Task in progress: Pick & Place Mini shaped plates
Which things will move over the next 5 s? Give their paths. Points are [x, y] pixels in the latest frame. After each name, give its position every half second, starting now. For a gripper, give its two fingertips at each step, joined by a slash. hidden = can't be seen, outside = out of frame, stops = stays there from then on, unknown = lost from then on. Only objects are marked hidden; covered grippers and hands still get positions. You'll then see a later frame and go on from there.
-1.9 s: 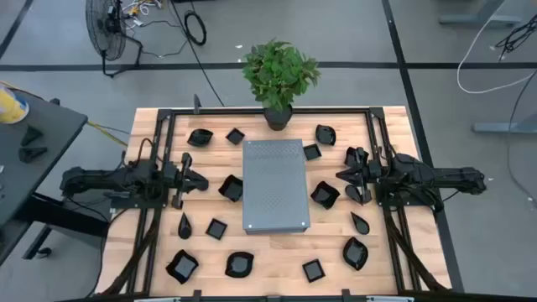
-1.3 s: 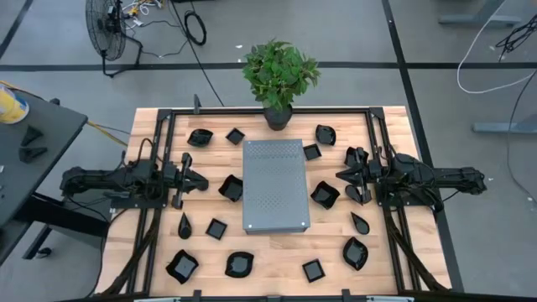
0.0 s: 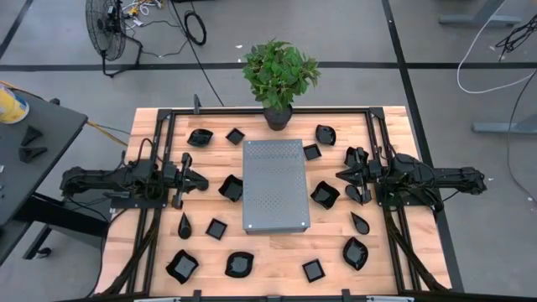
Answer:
robot's left gripper: [208, 182]/[208, 183] [208, 182]/[208, 184] [208, 182]/[208, 184] [208, 182]/[208, 184] [207, 179]/[206, 180] [185, 174]/[185, 175] [151, 164]/[150, 166] [129, 158]/[129, 160] [106, 154]/[105, 156] [87, 152]/[86, 154] [87, 152]/[86, 154]
robot's right gripper: [336, 176]/[336, 174] [336, 176]/[336, 174] [336, 176]/[336, 174] [336, 176]/[336, 174] [337, 173]/[337, 172] [343, 166]/[342, 165] [368, 156]/[368, 155] [404, 150]/[404, 149] [415, 151]/[415, 150] [419, 152]/[419, 151] [420, 152]/[419, 151]

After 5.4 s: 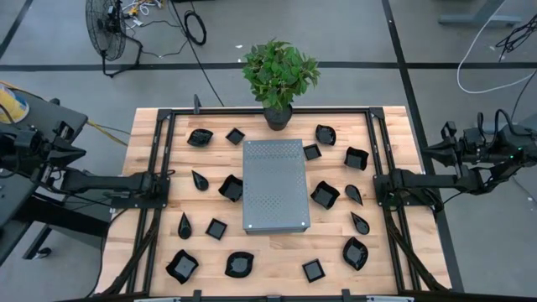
robot's right gripper: [420, 151]/[420, 150] [420, 151]/[420, 149] [421, 150]/[420, 149] [413, 152]/[413, 151] [403, 155]/[403, 153] [390, 159]/[390, 157] [381, 157]/[381, 156] [371, 160]/[370, 159] [365, 163]/[364, 162] [360, 178]/[359, 176] [354, 192]/[348, 184]

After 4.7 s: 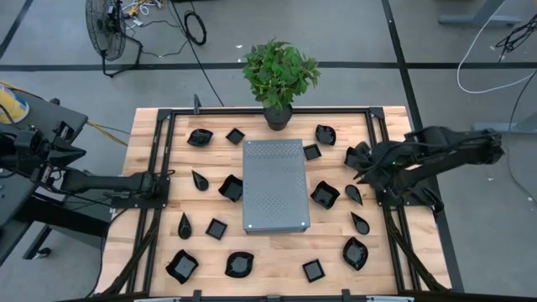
robot's right gripper: [358, 183]/[354, 179] [351, 197]/[343, 188] [344, 205]/[336, 197] [339, 212]/[331, 205] [337, 211]/[330, 204] [333, 207]/[326, 200] [332, 208]/[325, 201] [331, 206]/[328, 202] [330, 205]/[329, 204] [331, 203]/[331, 203] [336, 200]/[336, 200]

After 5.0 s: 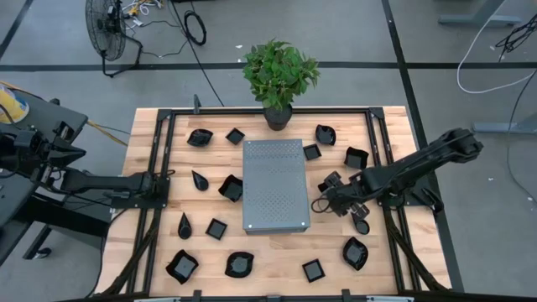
black wavy square plate: [331, 186] [334, 180] [323, 180] [304, 192] [285, 206] [269, 211] [262, 210] stops
robot's right gripper: [336, 200]/[336, 200] [342, 193]/[342, 193] [335, 190]/[335, 190] [317, 201]/[317, 201] [296, 213]/[296, 213] [281, 218]/[281, 218] [273, 214]/[273, 214] stops

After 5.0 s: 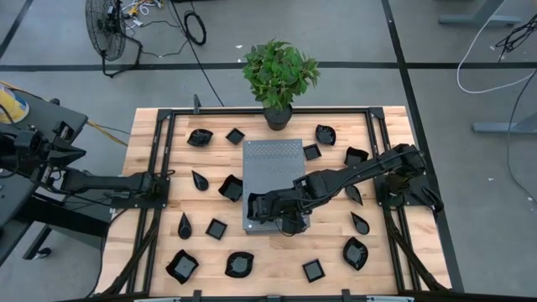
robot's right gripper: [272, 212]/[272, 212] [273, 212]/[271, 212] [274, 211]/[268, 210] [278, 207]/[272, 206] [300, 197]/[295, 193] [324, 180]/[320, 174] [337, 175]/[335, 168] [348, 175]/[347, 169] [352, 175]/[352, 169] [353, 175]/[353, 168] [353, 168]/[354, 160]

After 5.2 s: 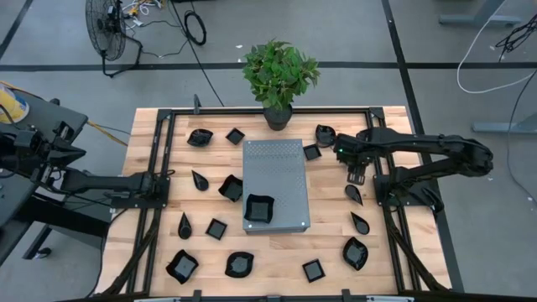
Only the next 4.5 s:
robot's right gripper: [353, 169]/[355, 159] [349, 170]/[353, 158] [346, 169]/[351, 159] [341, 167]/[350, 160] [341, 157]/[351, 153] [341, 158]/[352, 156] [341, 158]/[351, 157] [344, 159]/[347, 159] stops

